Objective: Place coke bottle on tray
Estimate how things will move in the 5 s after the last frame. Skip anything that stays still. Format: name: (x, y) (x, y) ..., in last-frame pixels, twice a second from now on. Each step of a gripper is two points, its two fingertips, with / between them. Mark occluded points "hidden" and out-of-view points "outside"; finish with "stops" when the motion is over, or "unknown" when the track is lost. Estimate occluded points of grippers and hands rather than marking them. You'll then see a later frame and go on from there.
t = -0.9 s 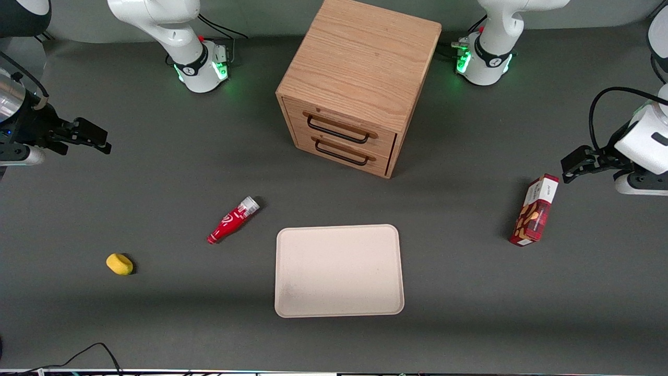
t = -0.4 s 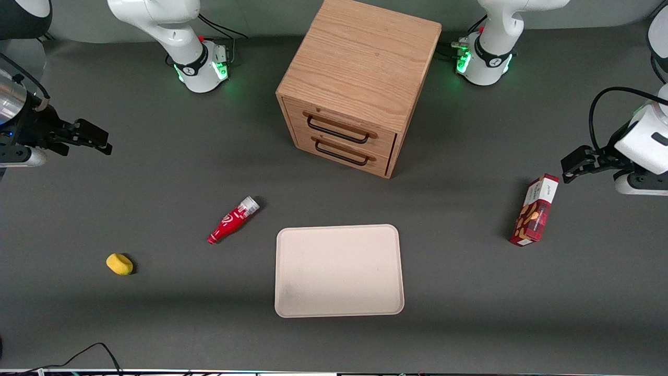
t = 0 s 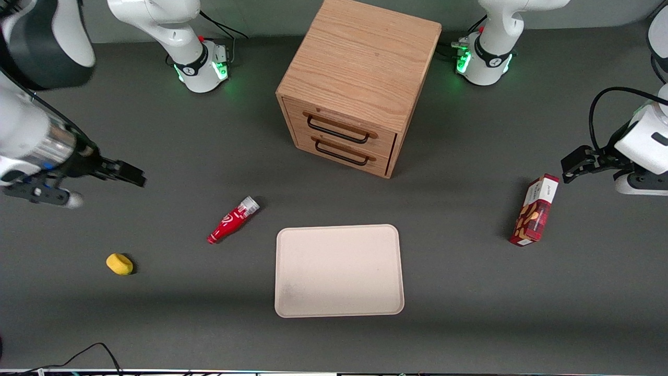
red coke bottle: (234, 219) (234, 219) (234, 219) (234, 219) (234, 220) (235, 221) (237, 231) (247, 246) (279, 255) (285, 259) (286, 263)
gripper: (107, 176)/(141, 182) (185, 197)/(208, 215) (219, 201)/(236, 222) (223, 205)/(237, 226) (229, 210)/(241, 230) (232, 215)/(240, 227) (231, 224)/(241, 236) (237, 241)/(254, 248) (275, 253)/(292, 252) (273, 257)/(290, 255) (278, 261)/(294, 260)

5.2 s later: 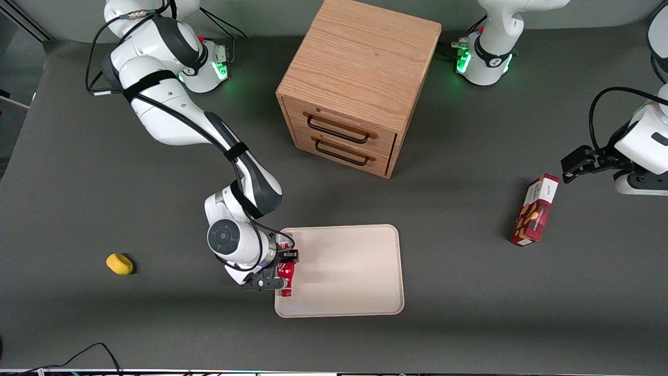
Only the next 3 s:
red coke bottle: (286, 264) (287, 265) (291, 264) (300, 263) (312, 261) (324, 260) (333, 258)
gripper: (278, 262)/(294, 261) (273, 264)/(300, 262) (270, 268)/(298, 266) (244, 260)/(275, 259) (164, 230)/(197, 234) (110, 190)/(147, 194) (87, 171)/(126, 171)

